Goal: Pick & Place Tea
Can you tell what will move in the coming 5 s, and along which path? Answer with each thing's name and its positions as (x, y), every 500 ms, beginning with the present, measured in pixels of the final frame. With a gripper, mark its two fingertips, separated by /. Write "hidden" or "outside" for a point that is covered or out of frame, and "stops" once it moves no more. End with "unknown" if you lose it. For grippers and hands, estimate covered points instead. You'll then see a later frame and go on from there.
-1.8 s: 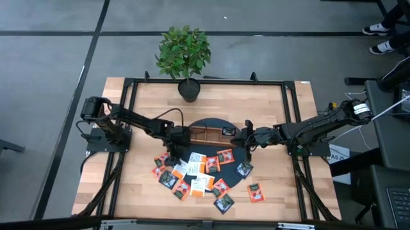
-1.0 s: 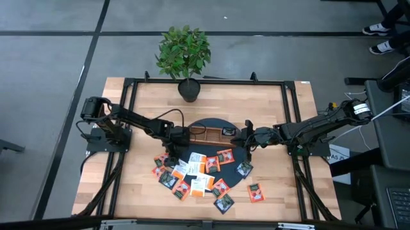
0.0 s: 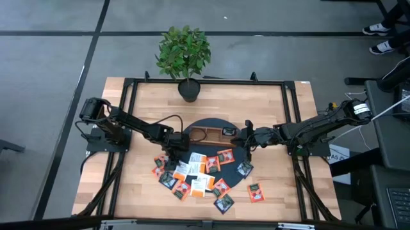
white and orange tea bag: (181, 170) (181, 170) (181, 170) (184, 166) (187, 158) (189, 147) (196, 139) (206, 133) (212, 129) stops
robot's left gripper: (181, 160)/(180, 166) (181, 162)/(179, 165) (181, 162)/(181, 162) (182, 160)/(182, 160) (182, 152)/(182, 152) (183, 143)/(183, 143) (190, 134)/(190, 134) (201, 130)/(201, 130) (207, 126)/(207, 126) stops

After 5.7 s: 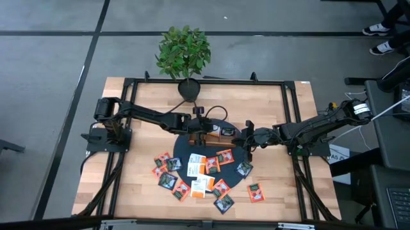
robot's left gripper: (209, 125)/(209, 125) (209, 124)/(209, 124) (209, 124)/(209, 126) (209, 124)/(209, 127) (205, 122)/(205, 125) (190, 134)/(190, 134) (184, 154)/(184, 154) (180, 166)/(180, 166) (174, 183)/(174, 183) (171, 200)/(171, 200) (172, 202)/(171, 203)
robot's right gripper: (232, 143)/(232, 142) (232, 143)/(232, 142) (232, 143)/(232, 142) (232, 143)/(232, 142) (232, 143)/(232, 142) (232, 144)/(232, 142) (231, 149)/(231, 148) (231, 150)/(231, 149) (231, 148)/(231, 148) (229, 149)/(229, 149) (226, 150)/(226, 150)

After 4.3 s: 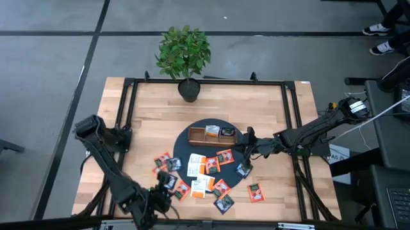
robot's left gripper: (173, 195)/(173, 195) (170, 203)/(170, 203) (174, 199)/(172, 203) (177, 196)/(174, 201) (179, 196)/(176, 201) (180, 195)/(177, 200) (181, 194)/(178, 199) (181, 192)/(179, 196) (180, 193)/(179, 194) (177, 192)/(177, 192) (174, 195)/(174, 195)

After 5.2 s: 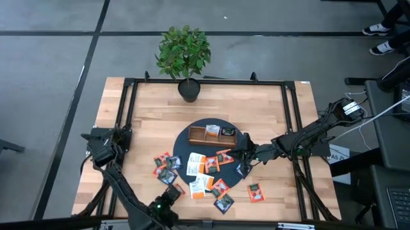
red tea bag: (176, 191) (178, 183) (185, 181) (189, 178) (193, 172) (199, 154) (203, 151) (208, 162) (213, 164) (219, 163) (221, 160)
robot's left gripper: (174, 194)/(174, 194) (175, 188)/(175, 188) (182, 185)/(182, 185) (186, 180)/(186, 180) (189, 173)/(189, 173) (196, 155)/(196, 155) (200, 155)/(200, 155) (205, 164)/(205, 164) (210, 165)/(210, 165) (215, 165)/(215, 165) (217, 161)/(217, 161)
robot's right gripper: (226, 154)/(227, 153) (226, 154)/(226, 153) (226, 154)/(226, 153) (226, 154)/(226, 153) (226, 155)/(226, 155) (224, 154)/(224, 153) (224, 153)/(224, 152) (226, 158)/(225, 154) (226, 159)/(224, 150) (227, 161)/(225, 152) (225, 163)/(223, 155)

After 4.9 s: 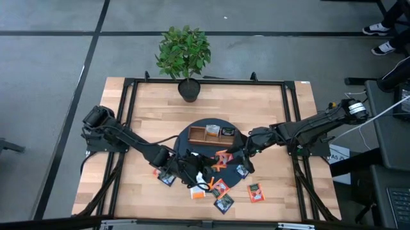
red tea bag: (221, 160) (222, 157) (220, 154) (219, 151) (218, 146) (218, 140) (216, 136) (215, 131) stops
robot's left gripper: (216, 161)/(216, 161) (218, 156)/(218, 156) (218, 161)/(217, 160) (216, 164)/(213, 164) (206, 155)/(205, 158) (200, 138)/(200, 138) (200, 127)/(200, 128) (200, 121)/(200, 129) (206, 122)/(205, 131) (210, 123)/(209, 131) (209, 123)/(209, 128)
robot's right gripper: (226, 164)/(224, 155) (225, 160)/(224, 158) (225, 159)/(224, 159) (223, 154)/(223, 154) (222, 147)/(222, 146) (222, 140)/(222, 139) (220, 131)/(220, 131) (219, 128)/(219, 128) stops

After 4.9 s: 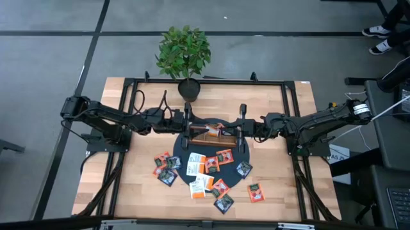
red tea bag: (214, 130) (214, 130) (214, 129) (210, 128) (200, 124) (200, 130) stops
robot's left gripper: (209, 122)/(209, 129) (209, 125)/(209, 126) (209, 127)/(209, 127) (204, 126)/(204, 126) (193, 122)/(193, 122) (197, 128)/(197, 128) stops
robot's right gripper: (219, 128)/(219, 127) (219, 128)/(219, 127) (219, 132)/(219, 128) (219, 134)/(220, 122) (221, 132)/(222, 124) (219, 139)/(219, 139) (214, 147)/(215, 146) stops

